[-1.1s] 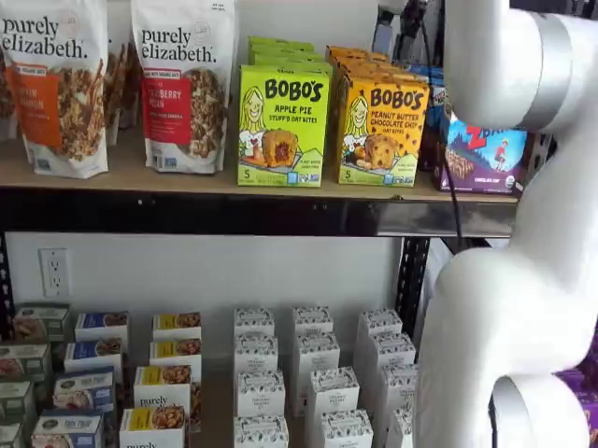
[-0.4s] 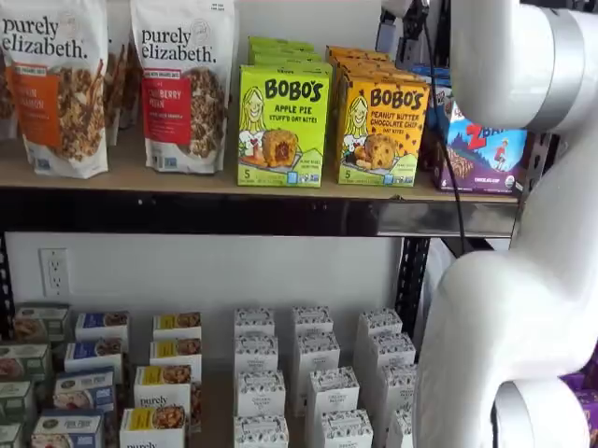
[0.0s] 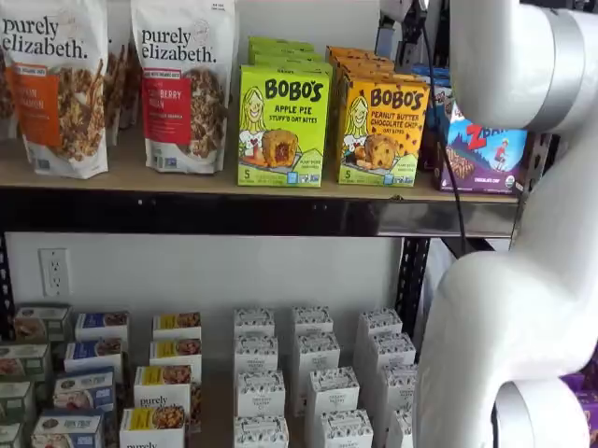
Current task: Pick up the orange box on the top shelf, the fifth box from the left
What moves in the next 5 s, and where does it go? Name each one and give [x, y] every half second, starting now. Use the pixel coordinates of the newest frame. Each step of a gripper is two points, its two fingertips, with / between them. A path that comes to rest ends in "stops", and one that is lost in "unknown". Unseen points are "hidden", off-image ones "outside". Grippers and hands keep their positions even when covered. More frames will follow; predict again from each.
robot gripper: [382, 57]/[404, 70] [382, 66]/[403, 81] [381, 75]/[401, 92] [380, 82]/[400, 100] [380, 86]/[400, 104] [379, 85]/[399, 104] [377, 84]/[398, 104] [379, 90]/[399, 110] [380, 94]/[398, 114] stops

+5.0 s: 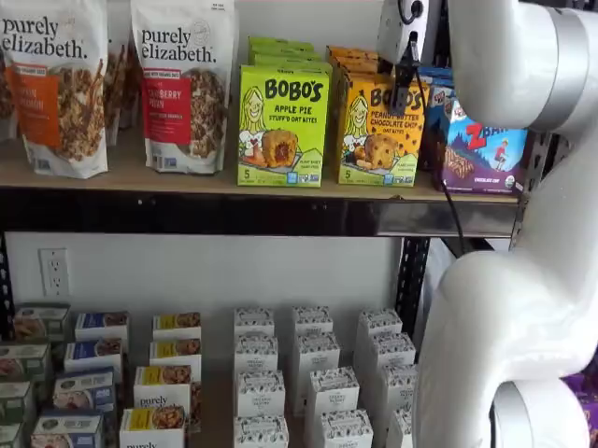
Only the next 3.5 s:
orange Bobo's peanut butter chocolate chip box: [381, 131] [381, 130] [382, 129] [384, 125] [392, 116] [404, 103] [423, 105] [447, 116]
robot gripper: [381, 97]/[397, 115] [385, 102]/[394, 113] [386, 102]/[395, 113] [388, 98]/[397, 109] [397, 89]/[406, 99] [410, 77]/[420, 86] [430, 78]/[441, 87] [456, 88]/[467, 99]

